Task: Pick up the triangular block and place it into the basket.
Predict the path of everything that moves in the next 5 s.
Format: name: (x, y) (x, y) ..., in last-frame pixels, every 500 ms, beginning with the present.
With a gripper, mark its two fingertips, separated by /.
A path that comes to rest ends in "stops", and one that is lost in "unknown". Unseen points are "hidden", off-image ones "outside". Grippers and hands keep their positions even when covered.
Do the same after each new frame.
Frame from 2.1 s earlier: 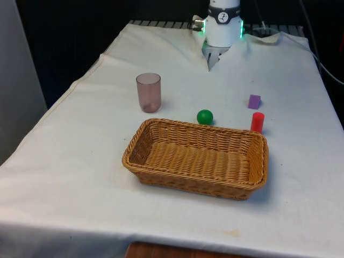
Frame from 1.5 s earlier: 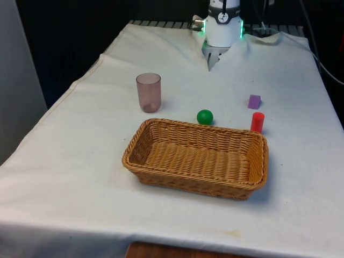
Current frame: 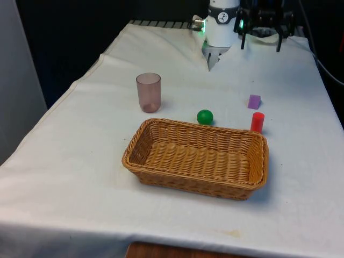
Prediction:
purple triangular block: (254, 102) (254, 102) (254, 102) (255, 102) (255, 102) (256, 96) (258, 86) (261, 76) (256, 69) (248, 67) (238, 73)
black two-finger gripper: (242, 49)/(278, 52) (243, 64)/(278, 67) (244, 77)/(276, 80) (245, 87)/(274, 90) (247, 97)/(271, 100) (249, 96)/(269, 98) (251, 87)/(269, 88) (254, 77)/(268, 78) (249, 71)/(263, 72) (240, 69)/(256, 69) (230, 75)/(246, 76)

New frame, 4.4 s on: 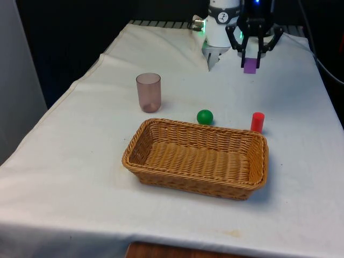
purple triangular block: (250, 66) (241, 71) (228, 82) (218, 102) (209, 123) (199, 144) (199, 154) (206, 154) (207, 160) stops
black two-finger gripper: (242, 68)/(257, 68) (232, 73)/(248, 74) (219, 83)/(236, 85) (210, 104)/(226, 106) (200, 124)/(217, 126) (190, 144)/(207, 147) (191, 154)/(207, 157) (175, 150)/(214, 156) (176, 141)/(218, 148) (180, 125)/(223, 130) (184, 108)/(226, 112)

